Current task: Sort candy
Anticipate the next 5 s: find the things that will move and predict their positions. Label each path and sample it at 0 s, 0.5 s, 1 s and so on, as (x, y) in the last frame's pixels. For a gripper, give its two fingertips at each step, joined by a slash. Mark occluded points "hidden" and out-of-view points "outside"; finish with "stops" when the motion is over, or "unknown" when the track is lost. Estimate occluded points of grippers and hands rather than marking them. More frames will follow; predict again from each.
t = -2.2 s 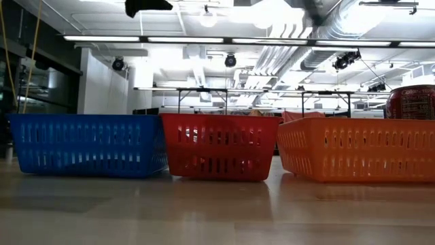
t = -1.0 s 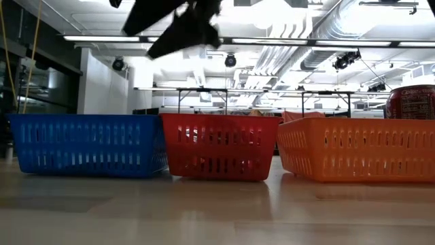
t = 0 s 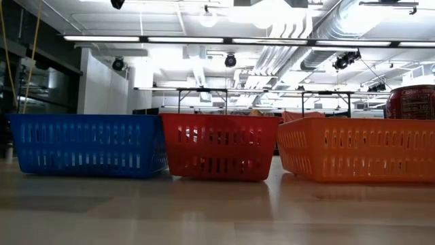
robot's left gripper: outside outside outside outside outside (156, 10)/outside (179, 30)/(187, 18) (126, 110)/(137, 111) (105, 136)/(115, 139) (104, 144)/(111, 147) (100, 148)/(107, 151)
robot's right gripper: outside outside outside (208, 30)/(208, 30) (122, 69)/(122, 69) (134, 82)/(150, 93) (269, 60)/(267, 73) (273, 50)/(280, 69) (273, 56)/(283, 73) (277, 59)/(287, 78) (277, 59)/(287, 78)

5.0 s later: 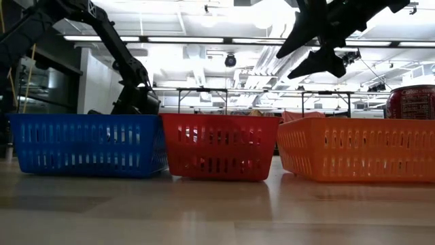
robot's left gripper: (100, 148)/(107, 151) (107, 150)/(108, 150) (139, 131)/(139, 131) (169, 54)/(169, 54) (94, 8)/(94, 8) (110, 87)/(110, 87) (128, 24)/(124, 20) (141, 58)/(151, 56) (115, 126)/(124, 129) (113, 136)/(119, 139) (115, 140)/(120, 143)
robot's right gripper: (277, 59)/(287, 78) (276, 58)/(287, 77) (276, 55)/(286, 74) (294, 30)/(299, 51) outside/(295, 22) outside outside/(282, 9) (274, 20)/(278, 44) (274, 43)/(282, 62) (278, 58)/(288, 73) (280, 63)/(291, 77)

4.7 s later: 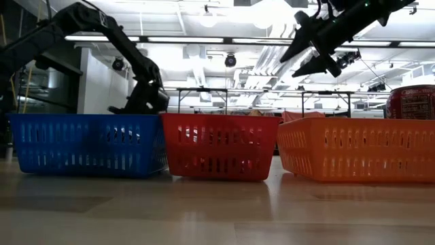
blue-ended silver candy bar: hidden hidden hidden hidden hidden hidden (167, 82) (177, 44) (150, 66) (122, 88) hidden
robot's left gripper: (114, 138)/(120, 142) (114, 141)/(119, 144) (112, 141)/(117, 146) (116, 145)/(124, 149) (130, 146)/(134, 150) (144, 134)/(144, 134) (175, 71)/(175, 71) (175, 41)/(175, 41) (99, 74)/(99, 74) (110, 85)/(110, 84) (128, 82)/(141, 69)
robot's right gripper: (280, 63)/(291, 76) (280, 63)/(291, 77) (280, 63)/(291, 77) (280, 63)/(291, 77) (281, 63)/(291, 77) (281, 64)/(291, 77) (284, 54)/(292, 69) (285, 36)/(290, 58) (292, 15)/(298, 44) (295, 23)/(303, 51) (310, 3)/(309, 37)

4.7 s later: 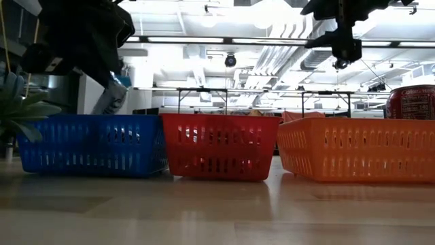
robot's left gripper: (110, 86)/(115, 82) (155, 62)/(168, 46) (162, 15)/(166, 2) (152, 3)/outside (153, 5)/outside outside outside stops
robot's right gripper: (300, 17)/(305, 47) outside/(309, 30) outside outside outside outside outside (343, 91)/(345, 94) (360, 74)/(367, 94) outside outside

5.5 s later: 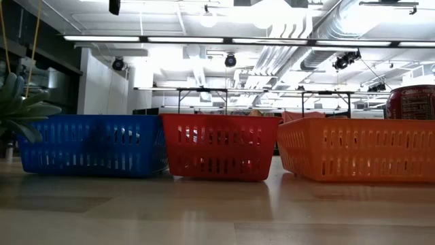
robot's left gripper: outside outside outside (162, 1)/outside (101, 113)/(112, 114) (95, 138)/(107, 137) (100, 149)/(107, 149) (144, 104)/(144, 104) (197, 55)/(197, 55) (300, 36)/(300, 36) (326, 87)/(330, 84)
robot's right gripper: outside (419, 43)/(420, 45) (341, 105)/(350, 111) (305, 33)/(325, 55) (288, 17)/(306, 39) (289, 17)/(308, 39) (290, 17)/(308, 39) (285, 19)/(302, 38) (285, 12)/(298, 29) outside/(303, 17) outside/(303, 17)

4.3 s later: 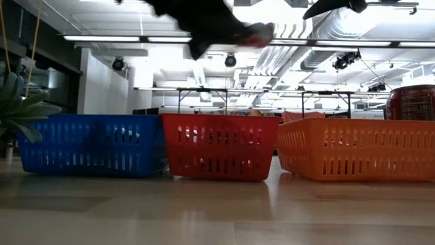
robot's left gripper: (252, 40)/(252, 40) (336, 67)/(337, 66) (288, 82)/(293, 73) (165, 97)/(173, 95) (77, 137)/(93, 137) (59, 143)/(75, 143) (53, 150)/(70, 151) (72, 151)/(73, 151) (113, 132)/(113, 132) (196, 62)/(196, 62) (246, 13)/(246, 13)
robot's right gripper: outside/(302, 18) outside/(303, 17) outside/(302, 17) (287, 11)/(300, 27) (286, 15)/(300, 32) (288, 17)/(302, 33) (290, 18)/(303, 34) (291, 17)/(304, 34) (291, 16)/(304, 34) (294, 15)/(304, 33) (297, 10)/(307, 28)

